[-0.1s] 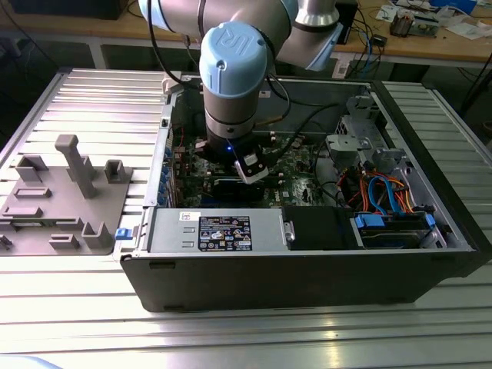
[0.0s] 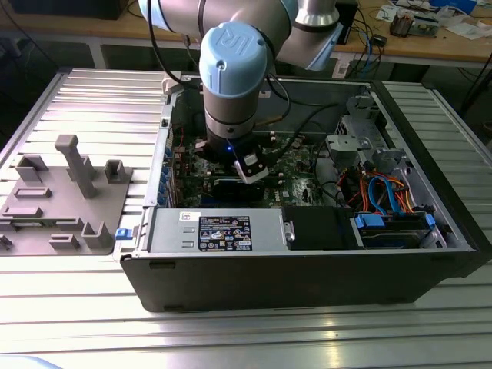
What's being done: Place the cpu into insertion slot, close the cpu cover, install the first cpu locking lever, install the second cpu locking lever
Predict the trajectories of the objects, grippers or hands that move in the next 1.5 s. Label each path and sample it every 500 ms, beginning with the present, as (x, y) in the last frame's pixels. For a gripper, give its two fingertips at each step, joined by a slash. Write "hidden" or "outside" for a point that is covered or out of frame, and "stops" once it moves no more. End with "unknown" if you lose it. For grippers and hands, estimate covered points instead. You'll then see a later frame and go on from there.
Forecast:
gripper: (228, 167)/(228, 167) (228, 166)/(228, 166) (228, 161)/(228, 161) (228, 157)/(228, 157)

